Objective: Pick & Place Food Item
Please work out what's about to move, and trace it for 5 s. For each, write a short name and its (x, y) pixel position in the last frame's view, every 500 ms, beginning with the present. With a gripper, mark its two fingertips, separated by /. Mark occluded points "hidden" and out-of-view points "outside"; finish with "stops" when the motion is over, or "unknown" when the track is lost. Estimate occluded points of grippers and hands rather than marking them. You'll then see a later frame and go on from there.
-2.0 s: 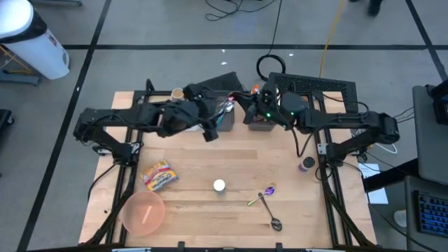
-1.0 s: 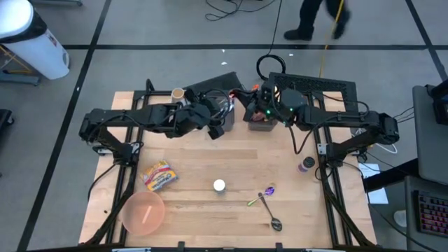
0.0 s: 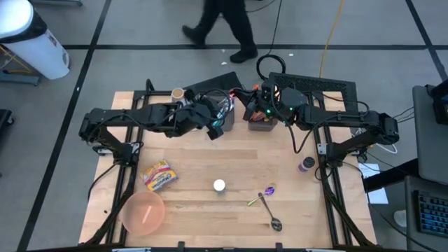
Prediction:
pink metallic spoon: (222, 101) (222, 100) (222, 99) (222, 100) (223, 101) (223, 102) (224, 103) (224, 99) (220, 92) (220, 99) (223, 107)
robot's left gripper: (220, 103)/(222, 107) (220, 103)/(222, 106) (219, 102)/(222, 107) (220, 103)/(221, 105) (220, 104)/(221, 104) (220, 104)/(221, 105) (221, 105)/(221, 106) (223, 106)/(223, 106) (217, 97)/(217, 97) (218, 106)/(218, 106) (220, 113)/(221, 113)
robot's right gripper: (235, 90)/(235, 90) (235, 90)/(235, 90) (235, 88)/(235, 88) (235, 89)/(235, 89) (235, 90)/(235, 90) (235, 90)/(235, 90) (233, 92)/(234, 90) (240, 81)/(244, 76) (261, 81)/(265, 76) (268, 92)/(270, 90) (268, 93)/(269, 90)

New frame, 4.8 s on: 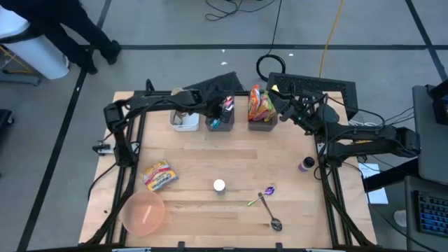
robot's left gripper: (221, 113)/(221, 113) (220, 114)/(220, 114) (219, 111)/(220, 111) (220, 116)/(221, 116) (220, 117)/(220, 117) (221, 117)/(221, 117) (221, 117)/(226, 118) (235, 103)/(239, 105) (203, 84)/(208, 86) (221, 128)/(220, 132) (237, 134)/(236, 137)
robot's right gripper: (268, 93)/(269, 90) (267, 94)/(269, 91) (266, 94)/(268, 92) (266, 93)/(268, 91) (266, 94)/(268, 91) (266, 94)/(268, 91) (266, 94)/(268, 91) (266, 94)/(268, 91) (260, 106)/(261, 102) (256, 119)/(256, 115) (252, 123)/(251, 120)

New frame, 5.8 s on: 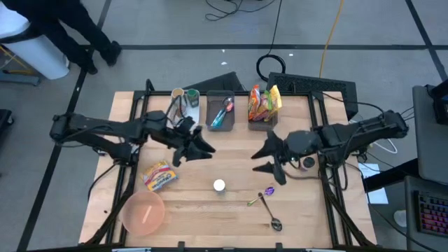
iridescent purple spoon: (262, 195) (262, 195) (262, 195) (262, 195) (262, 195) (262, 195) (262, 196) (257, 191) (248, 175) (238, 155) (230, 145)
robot's left gripper: (216, 153)/(213, 158) (198, 155)/(196, 161) (196, 159)/(195, 165) (195, 162)/(194, 168) (197, 159)/(197, 165) (198, 159)/(198, 165) (198, 159)/(198, 165) (198, 159)/(198, 165) (199, 156)/(199, 162) (208, 147)/(209, 156) (223, 142)/(224, 151)
robot's right gripper: (253, 168)/(252, 158) (258, 193)/(255, 183) (271, 195)/(268, 186) (275, 197)/(276, 190) (274, 191)/(278, 186) (272, 191)/(276, 186) (269, 192)/(273, 189) (269, 190)/(269, 190) (260, 176)/(260, 176) (252, 154)/(252, 154) (245, 144)/(245, 144)

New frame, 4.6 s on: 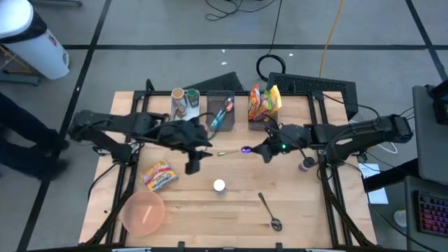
iridescent purple spoon: (237, 151) (229, 144) (225, 142) (224, 140) (224, 138) (224, 137) (224, 136) (225, 125) (228, 105) (229, 103) (228, 106)
robot's left gripper: (213, 147)/(213, 155) (223, 141)/(224, 150) (218, 135)/(219, 144) (217, 133)/(218, 142) (217, 134)/(218, 138) (217, 138)/(217, 138) (217, 138)/(217, 138) (214, 131)/(214, 131) (220, 103)/(220, 103) (226, 107)/(226, 107) (222, 109)/(222, 109)
robot's right gripper: (251, 150)/(251, 150) (243, 143)/(243, 143) (241, 142)/(241, 142) (239, 139)/(239, 139) (239, 139)/(239, 139) (239, 139)/(239, 139) (237, 138)/(237, 138) (236, 129)/(239, 126) (239, 128)/(242, 123) (250, 121)/(253, 116) (251, 125)/(253, 121)

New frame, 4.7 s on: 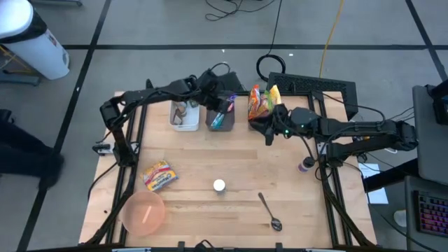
robot's left gripper: (225, 109)/(225, 109) (222, 113)/(222, 113) (222, 117)/(222, 117) (221, 120)/(221, 120) (220, 119)/(221, 119) (222, 118)/(226, 119) (226, 97)/(229, 98) (188, 92)/(190, 96) (189, 128)/(188, 131) (198, 133)/(195, 136) (206, 135)/(203, 137)
robot's right gripper: (251, 124)/(253, 119) (251, 125)/(253, 121) (251, 125)/(253, 121) (251, 123)/(254, 119) (251, 123)/(254, 119) (251, 124)/(253, 120) (251, 122)/(253, 118) (250, 119)/(252, 116) (239, 134)/(241, 131) (230, 151)/(230, 149) (230, 144)/(229, 143)

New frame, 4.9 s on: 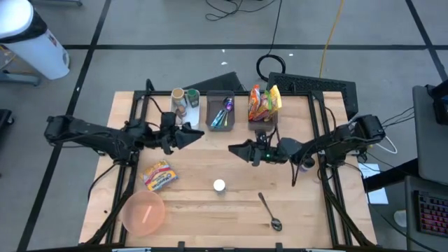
robot's right gripper: (229, 149)/(228, 147) (244, 129)/(239, 127) (247, 141)/(240, 130) (267, 154)/(265, 141) (297, 165)/(297, 153) (307, 168)/(308, 156) (307, 170)/(309, 158) (308, 171)/(310, 159) (308, 170)/(310, 160) stops

